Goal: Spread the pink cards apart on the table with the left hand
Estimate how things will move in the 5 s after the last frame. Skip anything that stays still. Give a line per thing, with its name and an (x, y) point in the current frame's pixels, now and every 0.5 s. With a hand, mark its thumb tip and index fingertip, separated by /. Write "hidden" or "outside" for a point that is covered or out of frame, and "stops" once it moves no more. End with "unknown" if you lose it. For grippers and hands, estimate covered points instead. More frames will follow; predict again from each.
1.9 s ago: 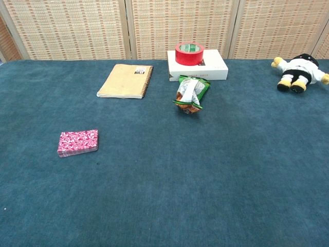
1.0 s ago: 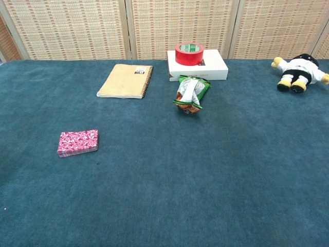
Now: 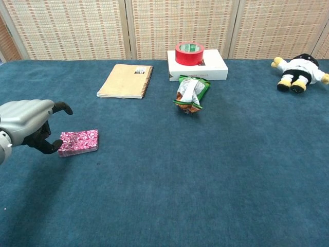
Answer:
pink patterned cards: (78, 141) (78, 141) (78, 141) (78, 141) (78, 141) (78, 142) (79, 142) (77, 137) (37, 123) (12, 128) (17, 138)
left robot hand: (61, 142)/(71, 114) (71, 151)/(80, 123) (79, 153)/(86, 127) (80, 152)/(87, 130) (79, 152)/(85, 133) (80, 152)/(86, 135) (80, 151)/(86, 134) (78, 148)/(84, 129) (35, 134)/(45, 115) (8, 136)/(20, 117) (17, 140)/(29, 111)

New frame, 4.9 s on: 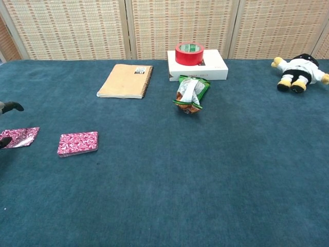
left robot hand: (11, 138)/(23, 110) (44, 147)/(56, 116) (70, 157)/(82, 126) (71, 156)/(81, 127) (72, 154)/(81, 128) (74, 153)/(83, 128) (77, 153)/(85, 130) (80, 153)/(87, 133) (79, 153)/(86, 131) (76, 152)/(82, 130) (76, 154)/(81, 134)

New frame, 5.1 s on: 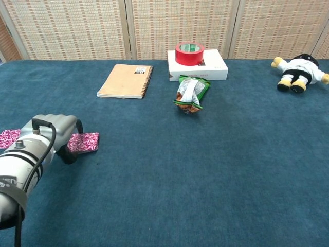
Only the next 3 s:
pink patterned cards: (79, 143) (80, 141) (55, 136) (5, 152) (1, 163) (2, 168) (2, 170)
left robot hand: (76, 154)/(81, 134) (77, 152)/(83, 133) (51, 148)/(60, 127) (3, 156)/(4, 139) outside outside outside

